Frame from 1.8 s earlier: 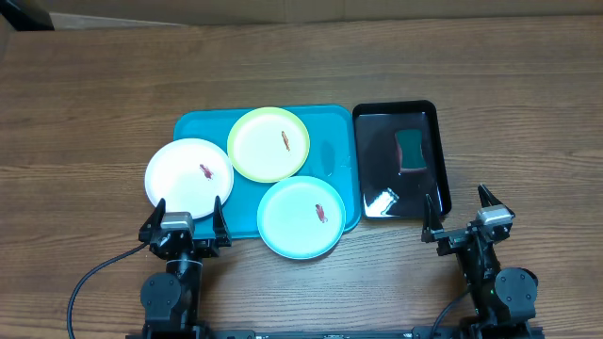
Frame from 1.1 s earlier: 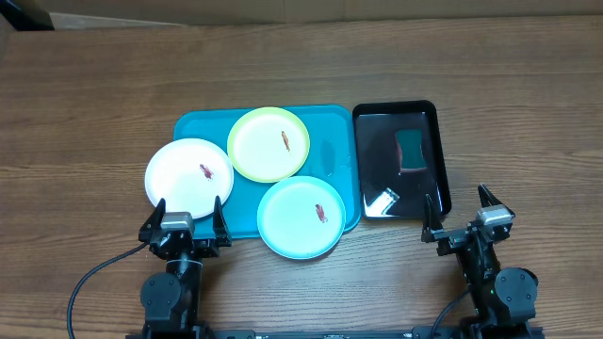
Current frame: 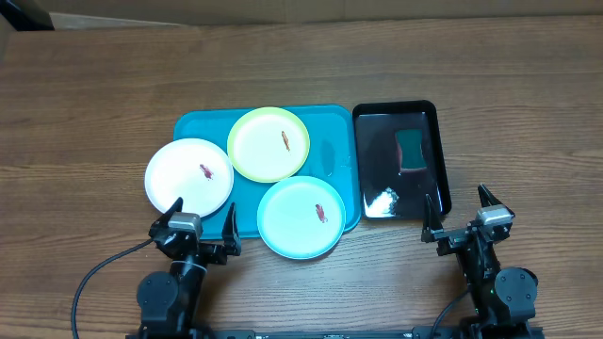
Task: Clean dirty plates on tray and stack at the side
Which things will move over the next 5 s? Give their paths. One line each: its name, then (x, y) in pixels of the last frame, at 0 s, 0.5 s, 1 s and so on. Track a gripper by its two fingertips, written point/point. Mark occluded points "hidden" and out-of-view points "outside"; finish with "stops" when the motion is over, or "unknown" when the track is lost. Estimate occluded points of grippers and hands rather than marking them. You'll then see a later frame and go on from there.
robot's left gripper: (181, 201)/(230, 204) (174, 183)/(231, 191) (210, 167)/(245, 165) (229, 187)/(237, 185) (221, 191)/(239, 188) (219, 170)/(243, 164) (222, 194)/(245, 187) (241, 211)/(264, 206) (241, 232)/(260, 227) (243, 227)/(262, 222) (246, 231)/(259, 228)
robot's right gripper: (427, 198)/(478, 187) (426, 198)/(478, 187) (427, 198)/(478, 187) (427, 198)/(478, 187) (427, 198)/(478, 187) (427, 198)/(478, 187) (427, 198)/(478, 187) (427, 198)/(478, 187) (423, 196)/(475, 183) (433, 170)/(488, 158) (421, 131)/(455, 129)

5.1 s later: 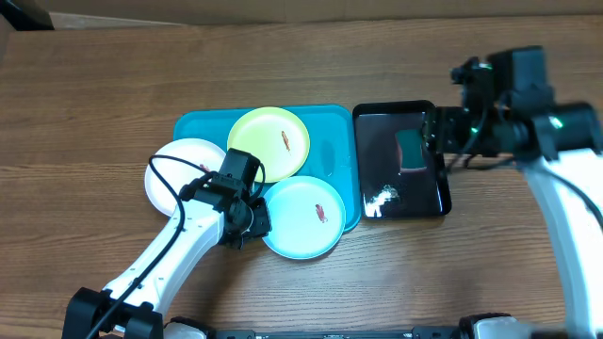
robot's left gripper: (247, 231)/(259, 227) (254, 230)/(255, 230) (254, 230)/(256, 230) (254, 231)/(256, 230) (253, 231)/(256, 231) (252, 232)/(257, 230) (252, 230)/(258, 228) (255, 227)/(255, 227) (252, 226)/(261, 223) (237, 180)/(253, 175) (216, 150)/(230, 147)
robot's right gripper: (416, 133)/(449, 133) (403, 146)/(438, 144) (399, 151)/(429, 147) (399, 157)/(426, 154) (400, 162)/(422, 159) (408, 159)/(409, 159) (412, 159)/(413, 159) (412, 157)/(413, 156) (414, 160)/(414, 160) (413, 158)/(414, 158) (412, 155)/(413, 155)

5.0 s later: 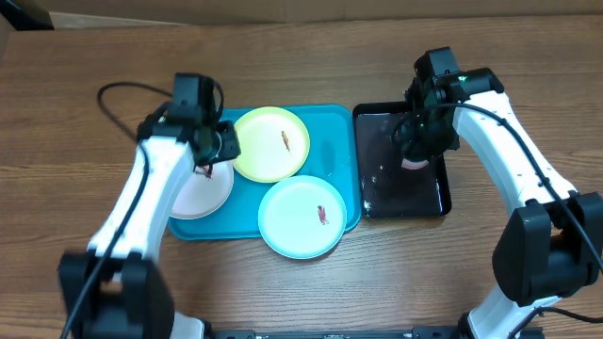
yellow plate: (269, 144) (271, 144) (273, 144) (275, 144) (279, 143) (285, 143) (291, 143) (292, 143) (293, 144) (293, 148) (293, 150)
robot's left gripper: (216, 150)/(230, 147) (223, 141)/(235, 139) (222, 147)/(232, 146) (232, 144)/(232, 144) (238, 142)/(243, 142) (239, 146)/(244, 146) (248, 151)/(254, 150) stops

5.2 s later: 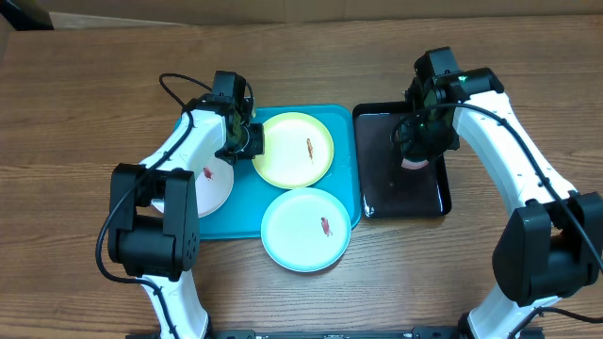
green and pink sponge: (415, 148) hidden hidden hidden hidden (314, 146) (311, 146) (331, 144) (374, 141) (411, 139) (411, 147)
robot's right gripper: (412, 155)/(413, 154) (396, 137)/(397, 137) (343, 127)/(344, 127) (323, 135)/(323, 135) (320, 138)/(320, 138) (322, 148)/(322, 148) (313, 152)/(313, 152) (289, 161)/(289, 161) (318, 127)/(319, 127) (412, 151)/(413, 151) (404, 150)/(431, 148)

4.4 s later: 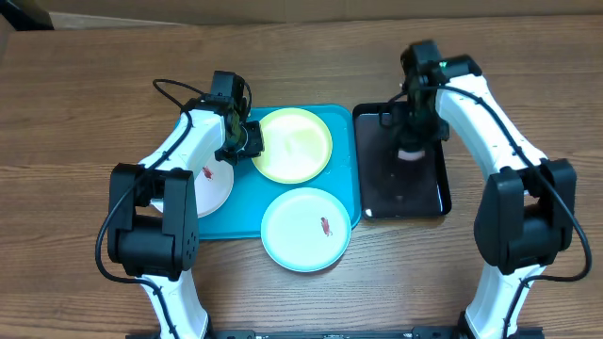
yellow plate: (291, 146) (291, 146) (290, 146) (289, 129) (290, 110) (328, 110) (368, 115) (387, 102) stops
green and pink sponge: (411, 138) (411, 146) (412, 154) (412, 155) (412, 155) (412, 155) (412, 155) (412, 155) hidden hidden hidden
robot's left gripper: (244, 154)/(255, 152) (243, 155)/(256, 152) (247, 154)/(251, 153) (248, 149)/(248, 149) (246, 112)/(246, 112) (290, 106)/(290, 106) (331, 100)/(331, 100) (358, 95)/(358, 95) stops
robot's right gripper: (410, 148)/(410, 148) (405, 157)/(427, 156) (444, 114)/(490, 124) (464, 113)/(510, 127) stops

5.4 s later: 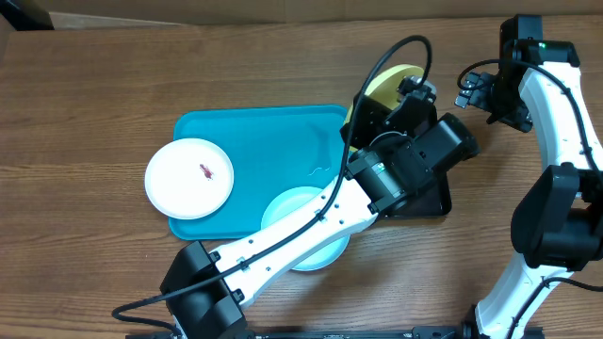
yellow plate: (384, 108) (330, 105) (139, 98) (126, 122) (112, 146) (104, 161) stops
robot's left gripper: (357, 100)/(357, 100) (280, 106)/(280, 106) (104, 134)/(104, 134) (55, 196)/(55, 195) (71, 197)/(75, 190) (77, 183)/(100, 141) (197, 188)/(228, 175) (250, 227)/(278, 225) (253, 233)/(275, 231) stops

